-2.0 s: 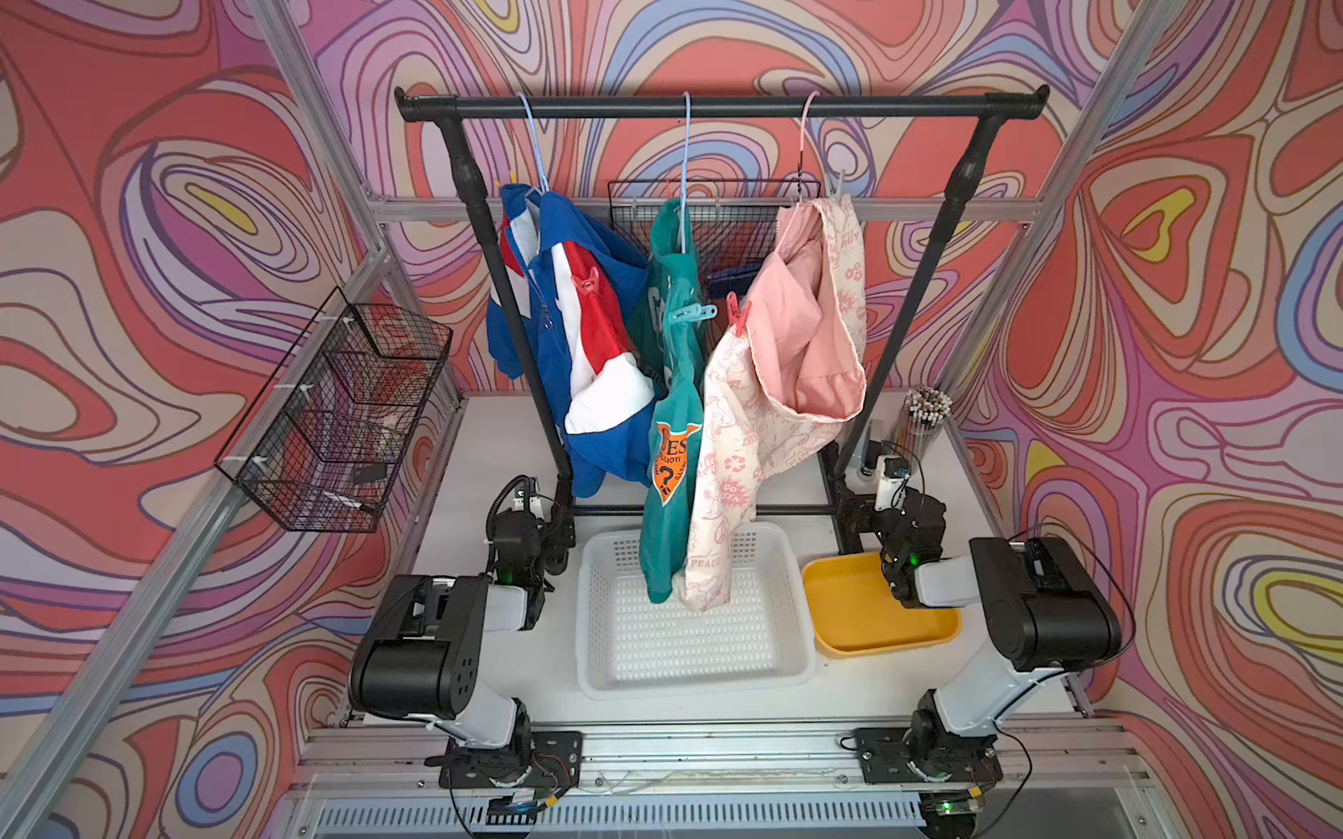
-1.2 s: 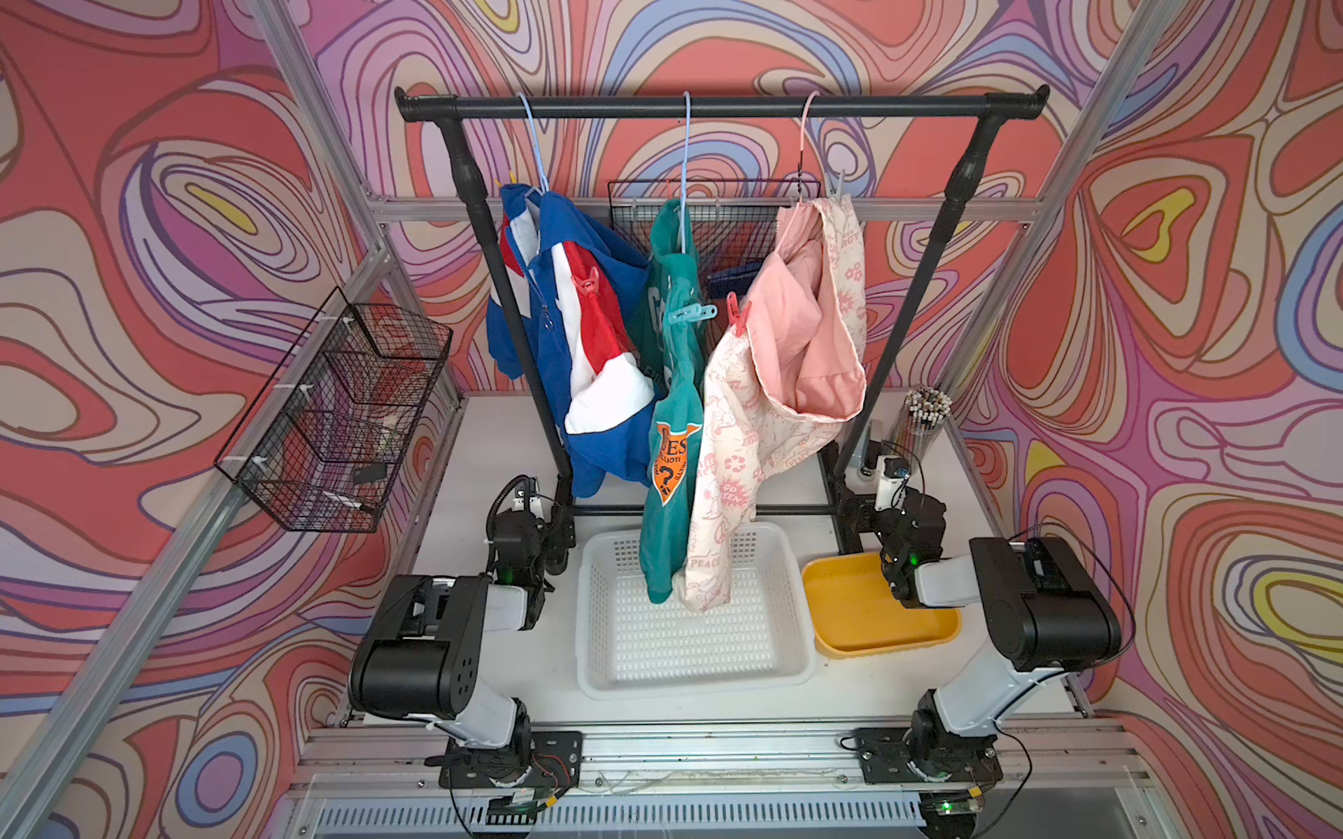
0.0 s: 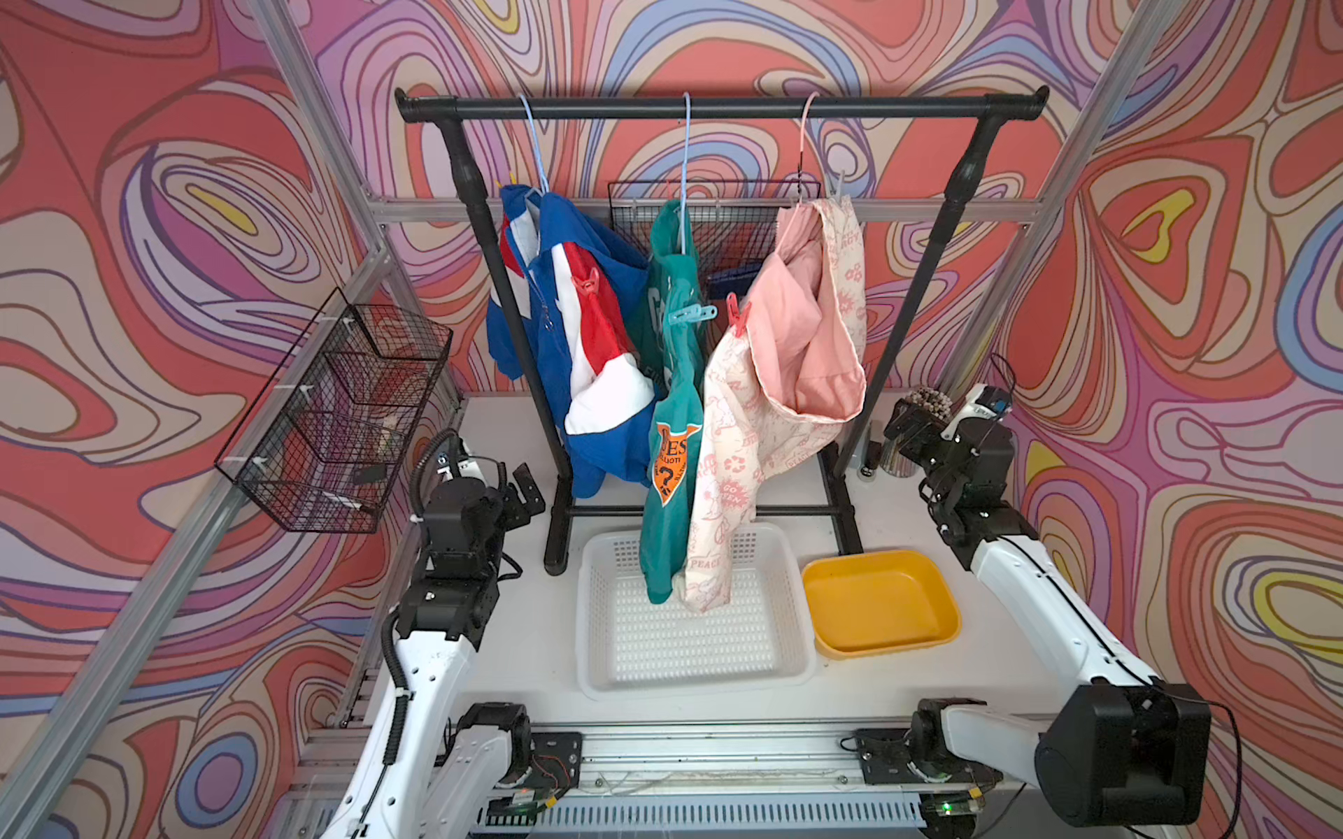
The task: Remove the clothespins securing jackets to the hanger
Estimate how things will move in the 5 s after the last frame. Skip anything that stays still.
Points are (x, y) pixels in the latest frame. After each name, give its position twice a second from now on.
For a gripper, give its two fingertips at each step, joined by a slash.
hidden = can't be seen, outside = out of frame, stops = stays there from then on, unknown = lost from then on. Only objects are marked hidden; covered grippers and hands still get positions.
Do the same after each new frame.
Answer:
pink floral jacket: (776, 388) (776, 388) (774, 386) (770, 384) (771, 384) (772, 384) (770, 383) (776, 383) (803, 388) (816, 390) (818, 390)
pink hanger: (795, 227) (795, 227) (794, 226) (793, 224) (794, 225) (795, 226) (793, 224) (797, 225) (814, 226) (828, 227) (842, 227)
red clothespin: (737, 313) (737, 313) (733, 312) (727, 310) (729, 311) (734, 312) (729, 310) (736, 313) (787, 326) (822, 331) (846, 331)
robot's left gripper: (466, 486)/(525, 467) (504, 513)/(562, 504) (522, 523)/(579, 521) (530, 533)/(587, 534) (532, 535)/(590, 539) (539, 536)/(595, 540) (542, 538)/(598, 545) (546, 541)/(602, 551) stops
robot's right gripper: (898, 401)/(941, 428) (819, 355)/(874, 376) (699, 366)/(774, 378) (705, 336)/(780, 354) (735, 351)/(803, 367) (742, 336)/(819, 355) (698, 336)/(773, 357) (708, 335)/(772, 354) (768, 349)/(806, 357) (808, 369)/(855, 378) (828, 374)/(862, 378)

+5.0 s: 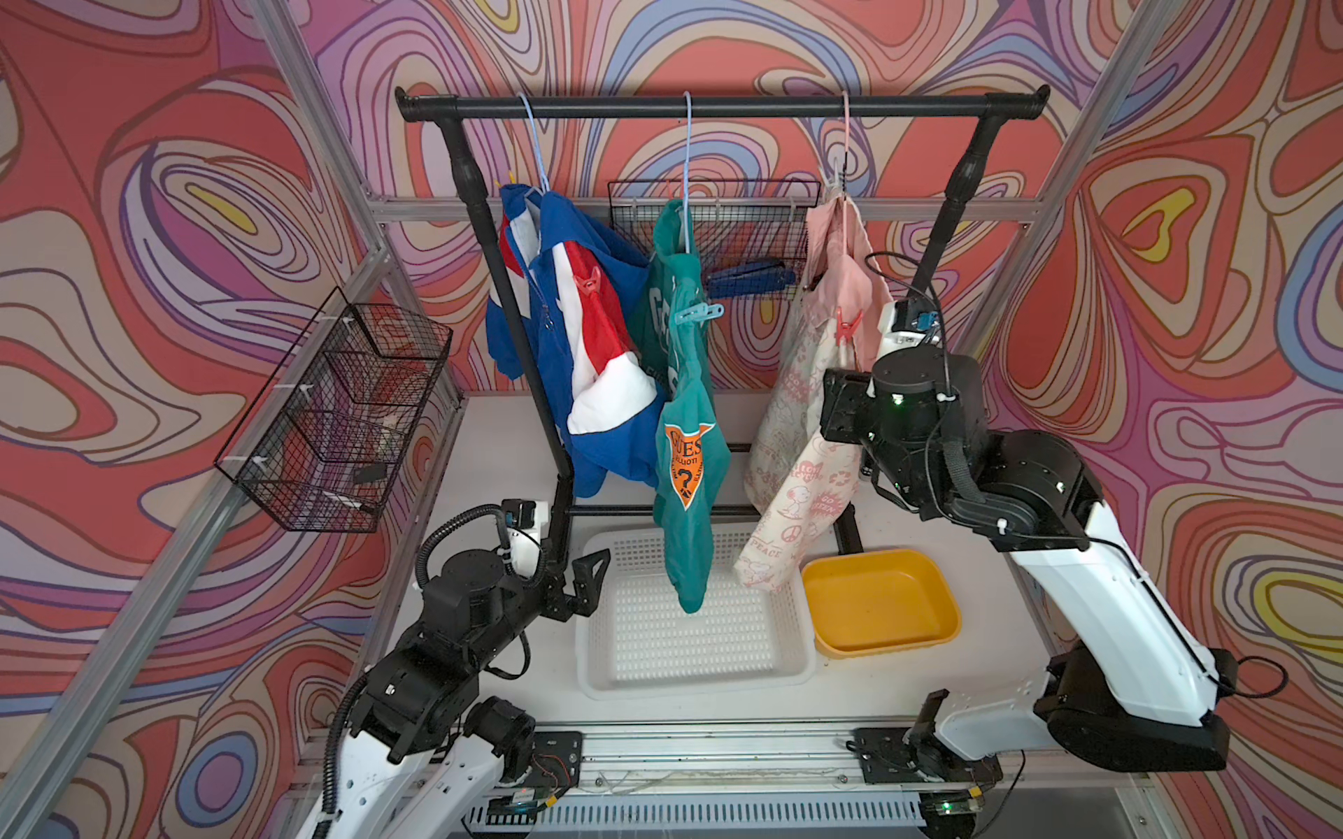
pink floral jacket: (818, 390) (831, 386) (827, 380) (829, 378) (829, 373) (842, 373) (846, 361) (824, 410) (811, 447) (798, 464) (764, 487)
pink hanger: (842, 227) (856, 224) (856, 218) (846, 212) (839, 206) (850, 201) (858, 172) (830, 235) (808, 273) (793, 285) (752, 313)
red clothespin: (846, 331) (867, 327) (858, 321) (850, 313) (854, 304) (873, 304) (896, 285) (911, 333) (921, 367) (933, 390) (912, 404)
grey clothespin: (831, 180) (831, 178) (820, 176) (804, 174) (802, 170) (802, 168) (795, 145) (738, 205) (697, 249) (654, 271) (601, 311)
teal jacket: (684, 403) (684, 403) (684, 403) (684, 403) (686, 399) (688, 392) (682, 378) (670, 354) (657, 335) (662, 329) (669, 329)
blue, red and white jacket: (577, 331) (577, 331) (577, 331) (577, 331) (577, 331) (577, 331) (575, 331) (560, 316) (536, 288) stops
robot's left gripper: (553, 541)/(608, 552) (557, 542)/(611, 553) (569, 543)/(622, 555) (634, 558)/(678, 594) (683, 551)/(731, 591) (686, 520)/(743, 548) (673, 497)/(731, 515) (661, 460)/(717, 468) (619, 429)/(671, 424) (593, 409)/(644, 399) (573, 407)/(625, 396)
robot's right gripper: (828, 374)/(862, 378) (848, 364)/(863, 366) (844, 361)/(849, 361) (838, 349)/(843, 349) (845, 338)/(849, 337) (863, 340)/(867, 339) (880, 327)/(884, 326) (924, 376)/(928, 375) (909, 414)/(911, 412) (927, 435)/(929, 432) (924, 462)/(924, 458)

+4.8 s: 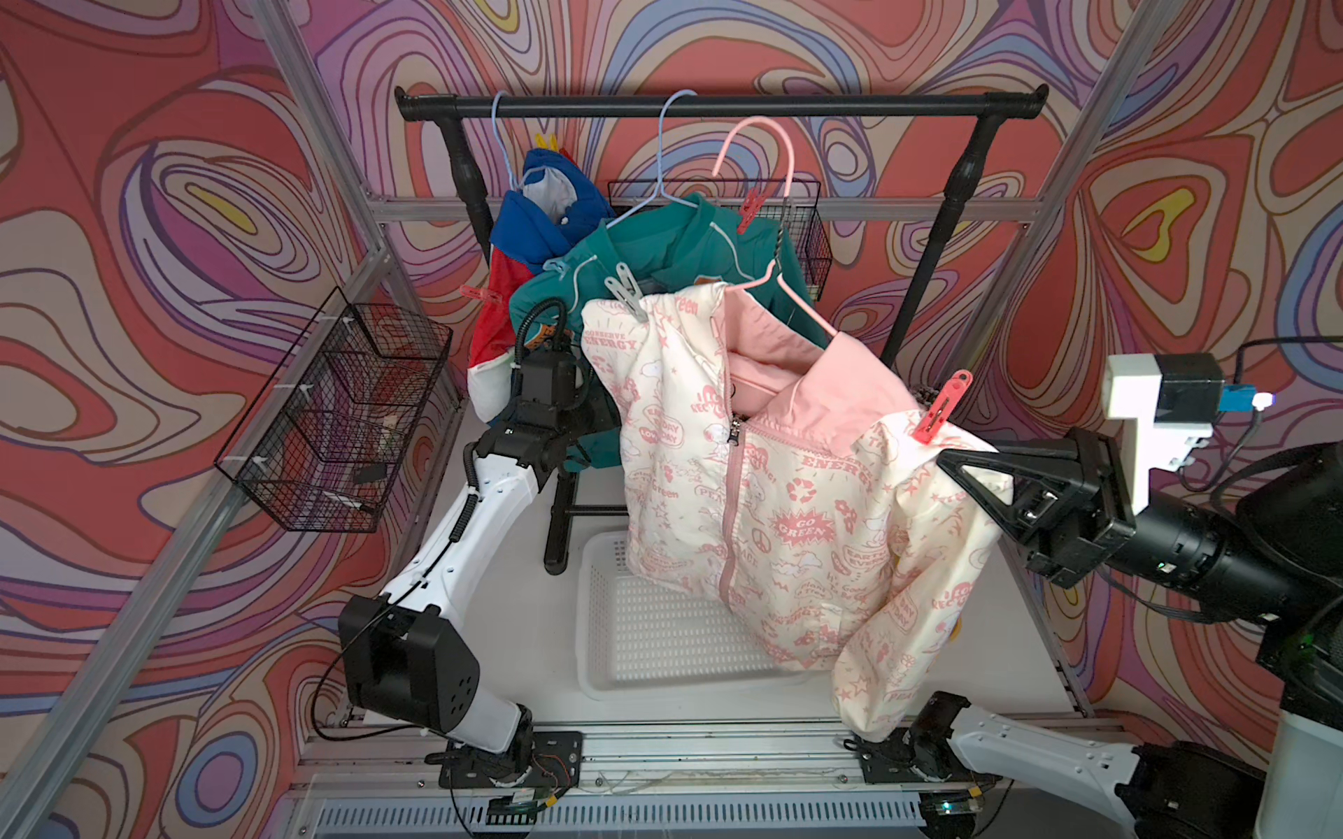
pink floral jacket: (785, 485) (739, 490) (703, 499) (677, 509) (665, 521) (683, 537) (702, 553) (709, 569) (718, 579) (713, 583) (706, 586)
pink hanger: (783, 302) (717, 325) (671, 346) (644, 366) (638, 389) (677, 416) (715, 443) (723, 464) (722, 474) (707, 482) (709, 480)
red clothespin: (942, 407) (878, 401) (823, 407) (778, 422) (757, 443) (786, 474) (814, 506) (815, 523) (817, 529) (802, 521) (813, 526)
grey clothespin: (625, 292) (572, 333) (538, 363) (518, 382) (521, 399) (568, 413) (614, 427) (629, 455) (632, 471) (621, 489) (610, 486)
blue, red and white jacket: (535, 283) (532, 295) (528, 302) (524, 307) (522, 312) (527, 319) (533, 325) (533, 348) stops
robot's left gripper: (575, 404)/(627, 392) (587, 427)/(640, 421) (559, 469)/(617, 459) (549, 498)/(606, 488) (563, 509)/(619, 502) (584, 518)/(640, 516) (611, 528)/(667, 532) (622, 556)/(675, 560) (627, 579)/(679, 582) (631, 591)/(683, 593) (614, 606)/(669, 605)
robot's right gripper: (938, 452)/(939, 448) (872, 451)/(873, 447) (797, 427)/(798, 424) (748, 447)/(749, 443) (763, 472)/(764, 469) (788, 513)/(789, 510) (809, 535)/(810, 533) (813, 549)/(814, 547) stops

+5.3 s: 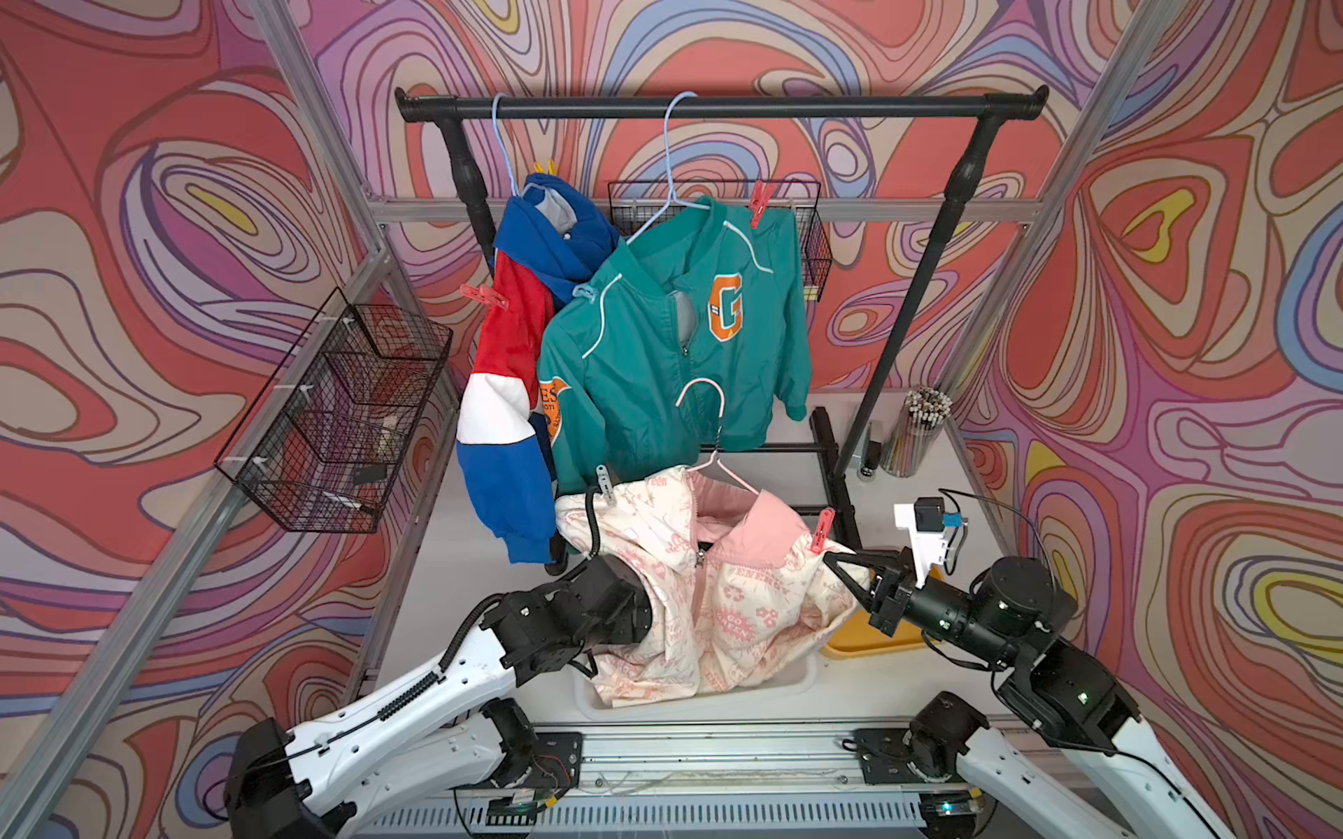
pink floral jacket: (703, 587) (701, 579) (699, 577) (700, 573) (706, 570) (712, 568) (718, 566) (724, 572) (734, 577) stops
pink hanger: (711, 478) (713, 466) (716, 466) (712, 456) (723, 447) (739, 445) (755, 443) (744, 450) (739, 460) (736, 471) (732, 479)
red clothespin: (823, 531) (827, 520) (827, 518) (821, 504) (822, 489) (826, 476) (829, 464) (829, 479) (834, 498) (833, 509) (830, 514)
grey clothespin: (604, 482) (602, 474) (604, 474) (605, 470) (631, 460) (669, 455) (707, 449) (678, 457) (660, 466) (652, 481) (645, 497)
teal jacket: (676, 340) (676, 340) (676, 340) (676, 340) (681, 336) (691, 331) (701, 325) (661, 355) stops
robot's left gripper: (592, 606)/(649, 607) (566, 601)/(627, 603) (526, 598)/(591, 596) (522, 598)/(588, 600) (554, 595)/(617, 610) (550, 594)/(614, 609) (540, 595)/(604, 605) (617, 608)/(642, 612) (658, 617)/(659, 617) (684, 602)/(693, 603) (654, 585)/(695, 588)
robot's right gripper: (826, 553)/(827, 552) (830, 542)/(831, 541) (831, 541)/(833, 540) (823, 528)/(826, 526) (821, 506)/(825, 505) (828, 484)/(833, 483) (830, 483)/(833, 483) (832, 499)/(834, 499) (838, 523)/(840, 522) (839, 532)/(840, 531) (837, 535)/(838, 534)

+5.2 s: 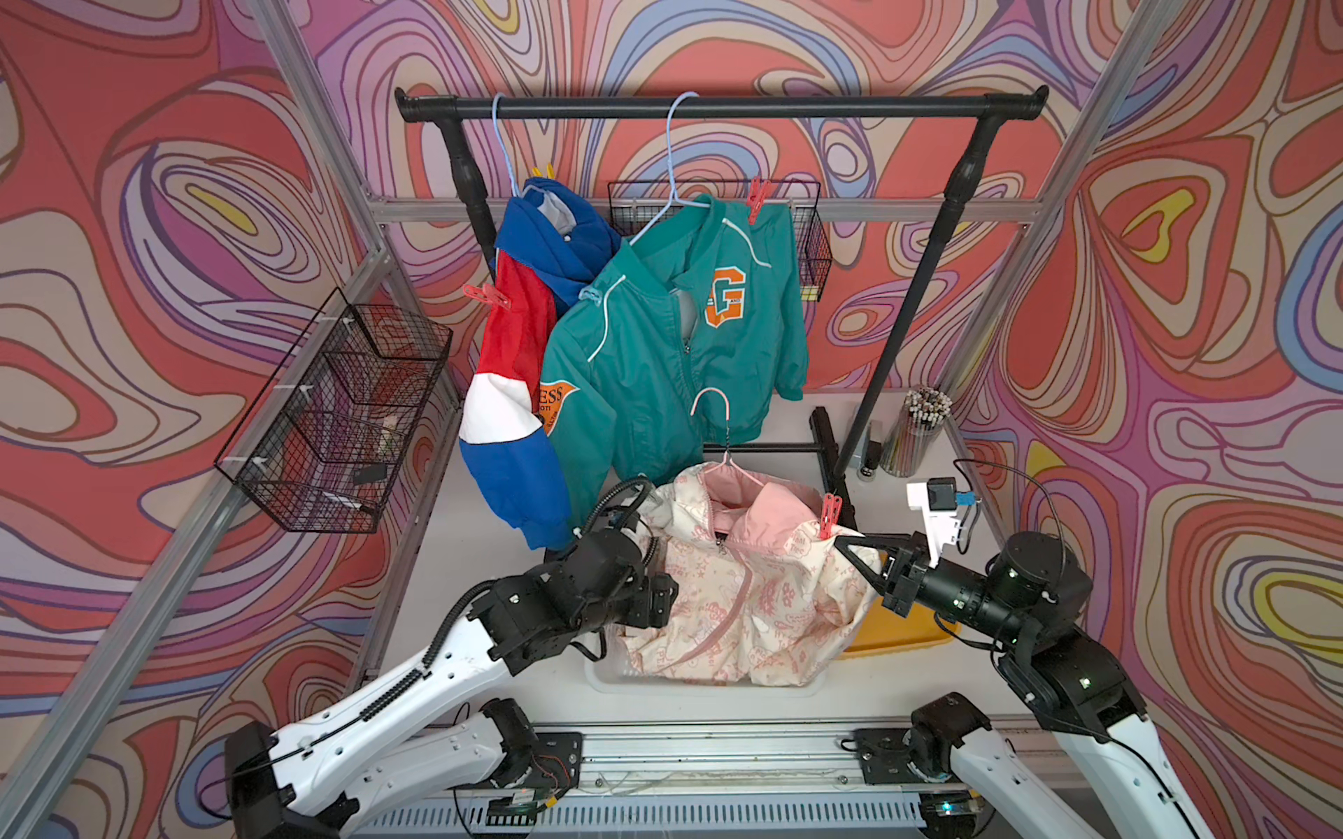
pink floral jacket: (741, 581) (734, 591) (730, 591) (727, 593) (722, 596) (725, 600) (734, 604) (732, 605) (715, 599) (689, 587) (677, 579)
pink hanger: (730, 482) (722, 497) (720, 500) (717, 503) (706, 513) (717, 526) (742, 536) (732, 535) (703, 519) (675, 493) (662, 478)
red clothespin: (829, 516) (820, 525) (819, 531) (812, 543) (792, 567) (802, 584) (814, 599) (789, 604) (755, 586) (723, 558) (705, 544)
grey clothespin: (642, 503) (652, 563) (651, 566) (651, 567) (647, 566) hidden hidden hidden hidden (631, 539) (627, 516)
robot's left gripper: (631, 581)/(677, 588) (663, 490)/(715, 504) (684, 462)/(723, 469) (720, 466)/(722, 467) (693, 478)/(696, 479) (705, 471)/(707, 472) (748, 481)/(751, 482) (715, 479)/(717, 481) (694, 463)/(697, 464) (656, 435)/(659, 435) (648, 428)/(651, 429)
robot's right gripper: (835, 538)/(837, 537) (828, 549)/(829, 547) (827, 554)/(828, 552) (828, 561)/(829, 560) (833, 555)/(849, 540) (883, 581)/(883, 581) (845, 609)/(846, 609) (820, 589)/(821, 589) (783, 507)/(784, 507) (758, 526)/(759, 526) (778, 589)/(778, 588)

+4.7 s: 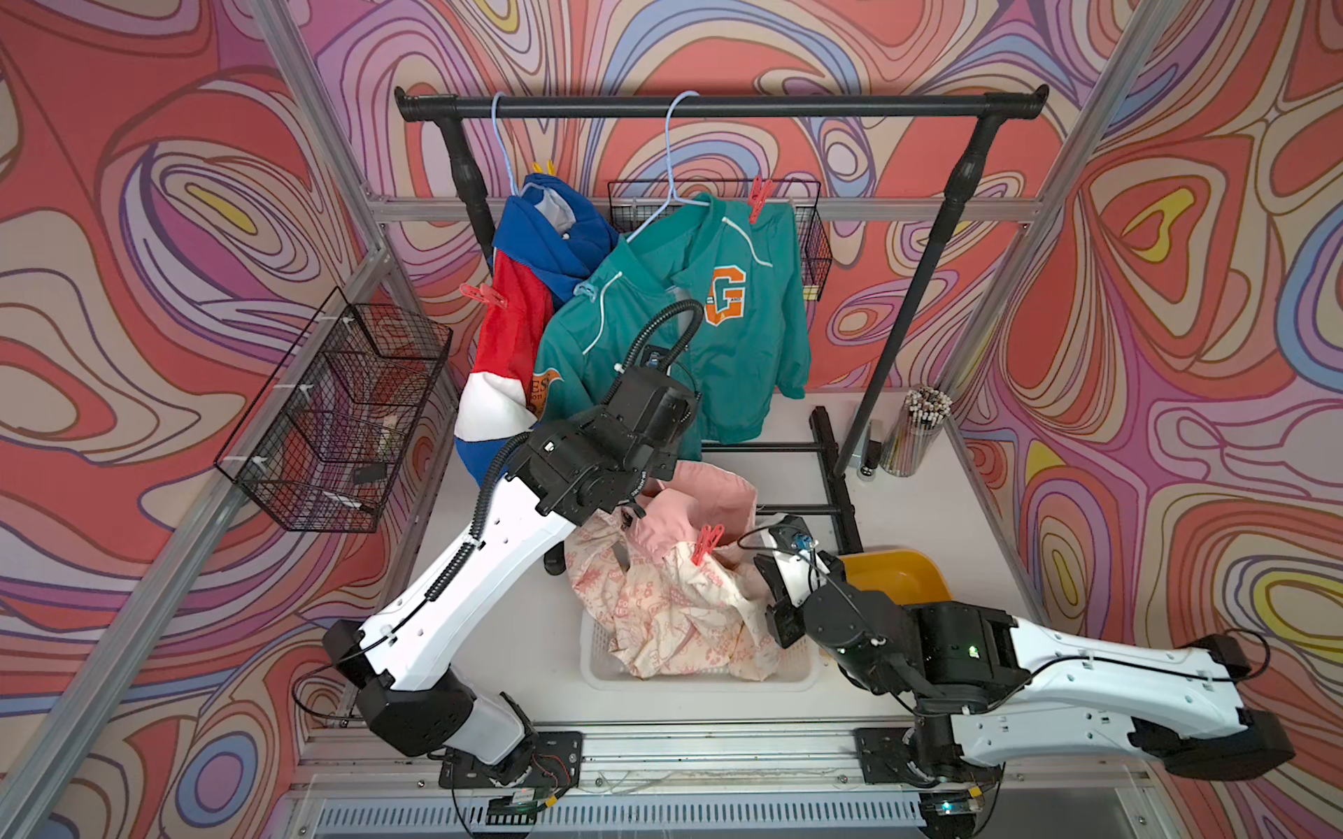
pink hanger: (661, 478) (663, 478) (674, 487) (701, 529) stops
red clothespin: (705, 543) (705, 545) (718, 554) (753, 587) (749, 575) (749, 574) (751, 579) (753, 581) (753, 581) (758, 575) (789, 539)
grey clothespin: (627, 516) (627, 516) (634, 524) (648, 564) stops
robot's left gripper: (647, 427)/(649, 427) (650, 429)/(652, 429) (664, 437)/(667, 438) (690, 480)/(692, 481) (678, 485)/(680, 485) (681, 486)/(684, 486) stops
robot's right gripper: (758, 558)/(759, 557) (789, 605)/(790, 604) (760, 612)/(761, 612) (763, 600)/(763, 600) (772, 584)/(781, 583) (773, 548)/(814, 546) (745, 559)/(773, 560) (745, 555)/(762, 556) (747, 556)/(757, 556) (753, 556)/(756, 556) (806, 512)/(809, 512)

